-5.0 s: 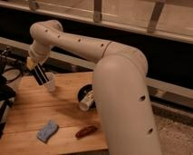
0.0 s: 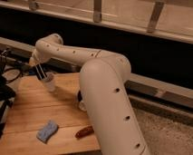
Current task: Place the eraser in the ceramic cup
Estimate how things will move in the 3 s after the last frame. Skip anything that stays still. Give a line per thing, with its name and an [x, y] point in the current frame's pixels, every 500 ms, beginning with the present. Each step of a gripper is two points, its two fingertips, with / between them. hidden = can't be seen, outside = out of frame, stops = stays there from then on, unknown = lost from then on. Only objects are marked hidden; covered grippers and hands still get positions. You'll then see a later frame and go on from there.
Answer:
robot's right gripper: [35, 66]/[37, 65] [39, 63]/[42, 61] [38, 64]/[41, 63] [40, 66]/[43, 65] [37, 68]/[44, 65] [33, 70]/[46, 64] [31, 72]/[46, 65]

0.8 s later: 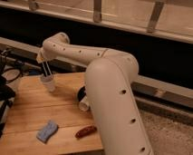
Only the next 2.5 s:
robot's right gripper: [41, 63]/[45, 62] [40, 65]/[43, 64] [37, 68]/[43, 65] [34, 69]/[44, 65] [31, 72]/[46, 64] [32, 72]/[43, 67]

